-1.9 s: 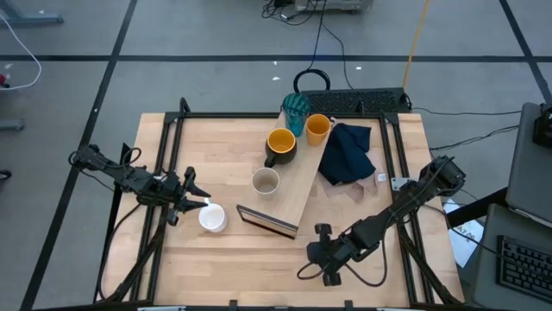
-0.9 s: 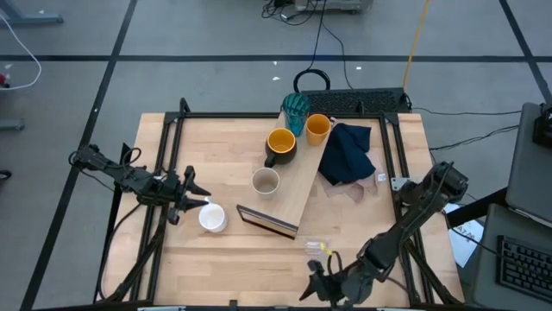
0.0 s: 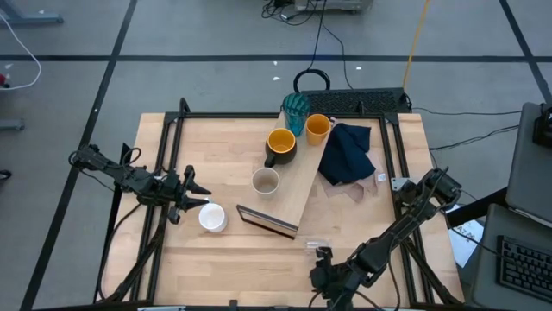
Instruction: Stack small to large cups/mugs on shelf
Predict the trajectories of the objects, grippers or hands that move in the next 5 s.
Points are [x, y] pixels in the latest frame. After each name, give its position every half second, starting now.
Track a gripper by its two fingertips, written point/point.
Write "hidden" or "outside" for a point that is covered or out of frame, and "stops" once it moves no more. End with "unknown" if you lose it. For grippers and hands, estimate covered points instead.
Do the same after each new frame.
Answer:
robot's right gripper: [312, 292]/[310, 280] [314, 284]/[312, 271] [312, 276]/[311, 264] [313, 269]/[312, 258] [313, 267]/[312, 259] [314, 265]/[314, 262] [316, 264]/[316, 264] [315, 263]/[315, 263] [313, 261]/[313, 261] [310, 258]/[310, 258] [310, 257]/[310, 257]

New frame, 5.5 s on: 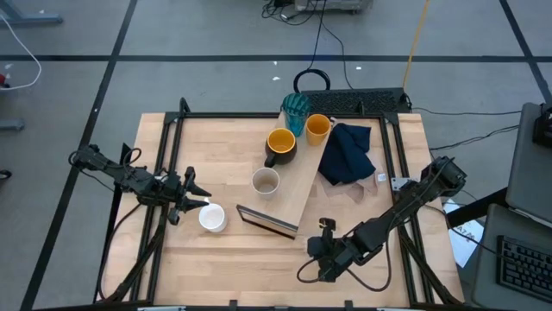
robot's left gripper: [211, 196]/[209, 204] [211, 196]/[209, 204] [210, 207]/[205, 216] [246, 229]/[243, 238] [279, 249]/[275, 258] [297, 248]/[292, 261] [297, 248]/[292, 259] [294, 256]/[289, 267] [304, 253]/[300, 261] [311, 249]/[306, 258] [312, 252]/[309, 257]
robot's right gripper: [309, 251]/[309, 251] [310, 251]/[310, 251] [307, 239]/[307, 239] [319, 208]/[319, 208] [322, 206]/[322, 206] [324, 205]/[324, 205] [323, 206]/[323, 206] [323, 206]/[323, 206] [322, 207]/[322, 207] [326, 216]/[326, 216] [326, 217]/[326, 217]

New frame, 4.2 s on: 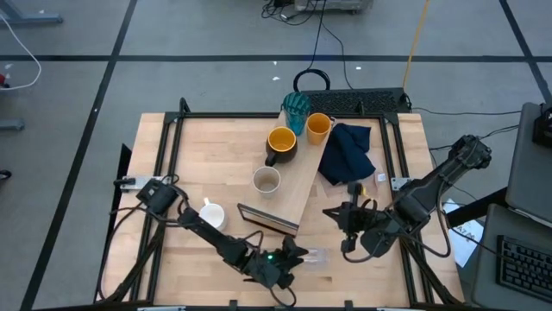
clear plastic cup: [316, 257] [314, 260] [311, 264] [303, 271] hidden hidden hidden hidden hidden hidden [247, 259]
robot's left gripper: [308, 252]/[304, 259] [313, 249]/[308, 258] [310, 257]/[310, 257] [306, 258]/[306, 258] [290, 259]/[290, 259] [269, 250]/[269, 250] [252, 248]/[252, 248] [249, 247]/[248, 248] [253, 245]/[250, 250] [252, 241]/[249, 248] [246, 232]/[243, 240]
robot's right gripper: [323, 210]/[323, 210] [326, 217]/[326, 217] [326, 218]/[326, 218] [330, 216]/[330, 216] [333, 220]/[333, 220] stops

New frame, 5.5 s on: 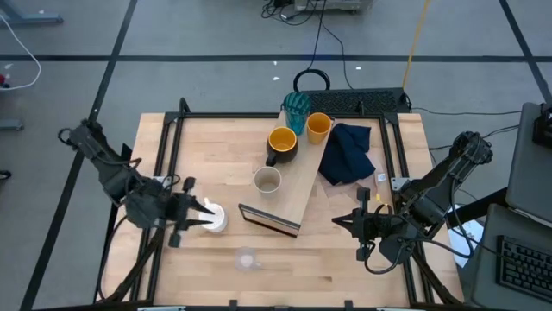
robot's left gripper: [216, 214]/[214, 222] [210, 225]/[207, 233] [209, 224]/[207, 231] [209, 223]/[207, 231] [212, 215]/[211, 222] [207, 204]/[208, 210] [203, 206]/[204, 212] [206, 204]/[209, 212] [209, 201]/[211, 208] [208, 205]/[210, 212] [212, 202]/[215, 210]
robot's right gripper: [333, 220]/[333, 220] [325, 222]/[325, 222] [311, 249]/[310, 241] [287, 268]/[285, 245] [285, 262]/[284, 241] [298, 249]/[298, 229] [299, 243]/[301, 223] [301, 241]/[302, 222] stops

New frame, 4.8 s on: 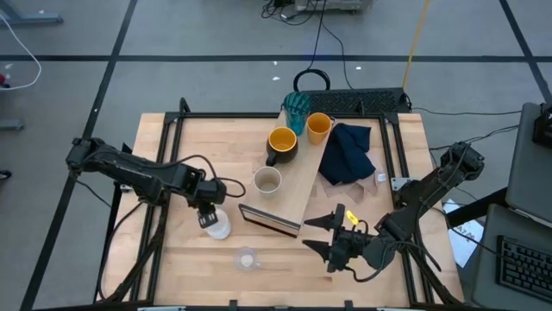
white mug: [216, 223] [216, 222] [215, 221] [215, 222] [216, 223] [217, 225] [217, 227] [215, 216] [212, 205] [222, 191] [242, 175]
robot's left gripper: [210, 204]/[212, 212] [213, 201]/[215, 209] [213, 204]/[214, 212] [217, 203]/[217, 212] [217, 205]/[217, 214] [217, 208]/[218, 213] [217, 212]/[217, 212] [216, 209]/[216, 209] [207, 200]/[207, 200] [215, 174]/[215, 174] [233, 158]/[233, 158]
robot's right gripper: [303, 241]/[305, 223] [304, 240]/[306, 222] [304, 240]/[306, 222] [304, 240]/[306, 222] [306, 245]/[308, 227] [306, 245]/[308, 227] [306, 245]/[308, 227] [307, 237]/[311, 220] [307, 237]/[311, 220] [317, 223]/[325, 206] [323, 224]/[332, 207]

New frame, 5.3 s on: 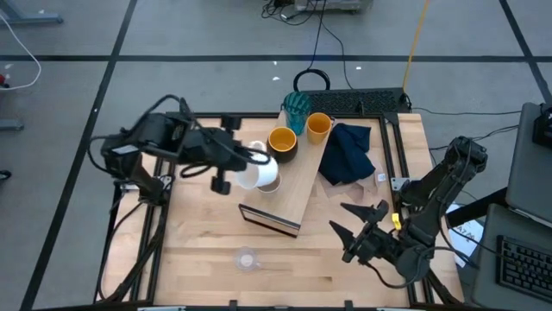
white mug: [256, 168] [277, 164] [281, 180] [272, 214] [268, 229] [268, 230] [268, 230] [267, 229] stops
robot's left gripper: [251, 153]/[251, 153] [276, 147]/[276, 147] [281, 154]/[281, 154] [274, 191]/[274, 191] [269, 215]/[269, 215] stops
robot's right gripper: [330, 220]/[341, 204] [337, 227]/[348, 210] [337, 228]/[348, 210] [334, 218]/[346, 201] [312, 224]/[317, 202] [300, 218]/[300, 195] [290, 216]/[288, 193] [282, 216]/[280, 194] [281, 215]/[279, 194] [277, 210]/[276, 200] [276, 201]/[276, 200]

